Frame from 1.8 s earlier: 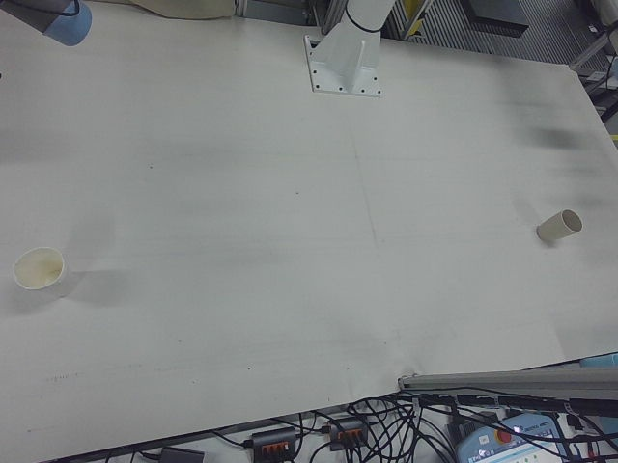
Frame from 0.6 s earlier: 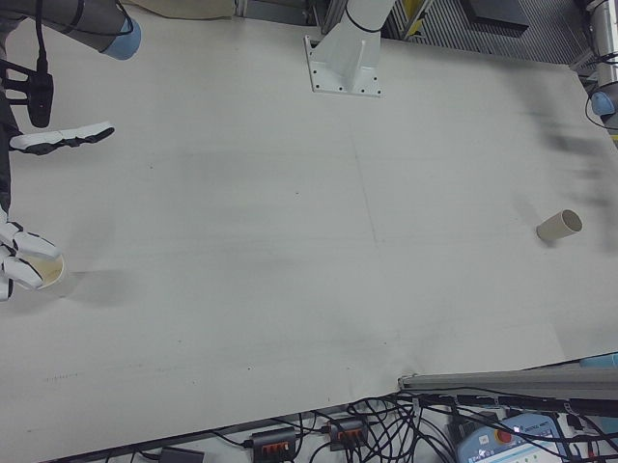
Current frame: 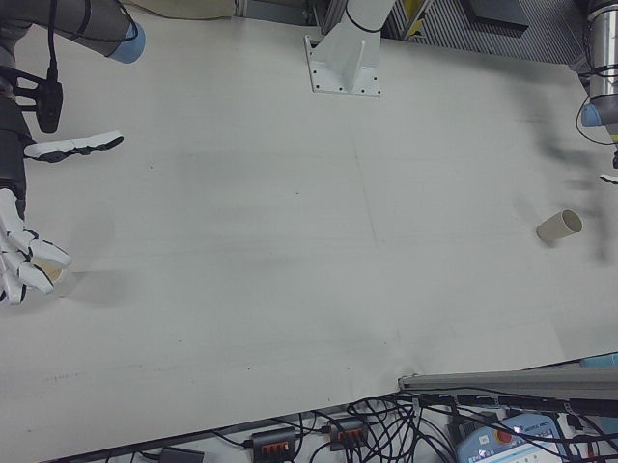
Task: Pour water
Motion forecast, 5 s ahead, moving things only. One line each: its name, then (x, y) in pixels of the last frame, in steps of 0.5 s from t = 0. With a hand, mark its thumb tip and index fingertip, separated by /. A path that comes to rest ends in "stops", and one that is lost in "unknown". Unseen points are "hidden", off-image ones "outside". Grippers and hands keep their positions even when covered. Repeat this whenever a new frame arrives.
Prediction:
beige cylindrical cup: (559, 226) (559, 226) (559, 226) (559, 225) (560, 222) (561, 219) (566, 218) (571, 216) (575, 214) (581, 214) (588, 216)
left robot hand: (123, 138)/(71, 261) (121, 138)/(68, 261) (119, 137)/(65, 261) (117, 137)/(61, 261) (109, 135)/(47, 262) (102, 133)/(34, 262) (60, 141)/(12, 267) (32, 163)/(0, 279) (22, 197)/(0, 296) (38, 221)/(17, 307) (74, 236)/(47, 312)
right robot hand: (600, 176)/(616, 241) (582, 183)/(603, 245) (564, 190)/(589, 249) (548, 196)/(575, 252) (547, 196)/(567, 242) (547, 196)/(560, 233) (552, 193)/(564, 231) (557, 193)/(569, 230) (560, 198)/(574, 228) (564, 201)/(578, 227) (570, 204)/(580, 227)

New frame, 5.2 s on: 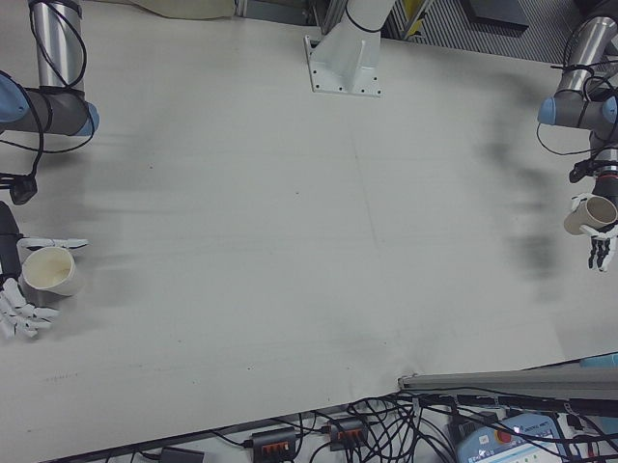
stack of white paper cups: (52, 272) (68, 263) (97, 246) (153, 214) (204, 199) (256, 184) (299, 186) (331, 186) (331, 174) (330, 162) (319, 169)
beige cylindrical cup: (590, 216) (587, 213) (563, 210) (495, 207) (429, 196) (363, 184) (350, 186) (347, 190) (363, 197) (380, 204) (423, 213)
left robot hand: (88, 242)/(58, 313) (102, 244)/(71, 298) (123, 235)/(98, 274) (161, 203)/(154, 233) (208, 188)/(205, 218) (254, 173)/(256, 204) (298, 176)/(305, 205) (330, 177)/(343, 205) (328, 165)/(342, 199) (327, 154)/(342, 193) outside
right robot hand: (572, 205)/(581, 227) (567, 203)/(577, 224) (543, 201)/(552, 221) (477, 196)/(480, 218) (414, 184)/(412, 207) (352, 172)/(344, 196) (340, 173)/(332, 198) (337, 177)/(329, 202) (350, 185)/(345, 209) (364, 193)/(361, 217) (406, 202)/(406, 225)

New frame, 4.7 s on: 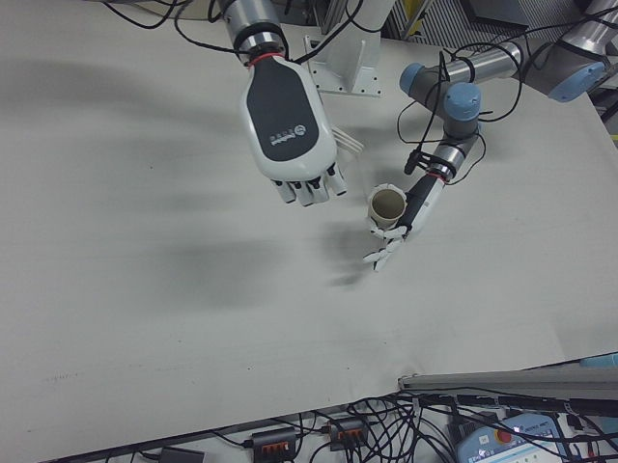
stack of white paper cups: (330, 157) (312, 176) (294, 195) (279, 212) (296, 215) (289, 214) (280, 213) (277, 212) (282, 213) (287, 216) (299, 251)
beige cylindrical cup: (386, 207) (448, 216) (509, 225) (564, 233) (566, 238) (564, 239) stops
metal reacher tool with green handle: hidden hidden hidden hidden hidden hidden hidden hidden hidden (403, 328) (368, 337)
right robot hand: (370, 197)/(368, 220) (431, 206)/(432, 228) (491, 215)/(497, 237) (546, 224)/(555, 245) (546, 227)/(557, 250) (570, 224)/(580, 260) (597, 220)/(605, 270) (610, 218)/(616, 275) outside outside outside

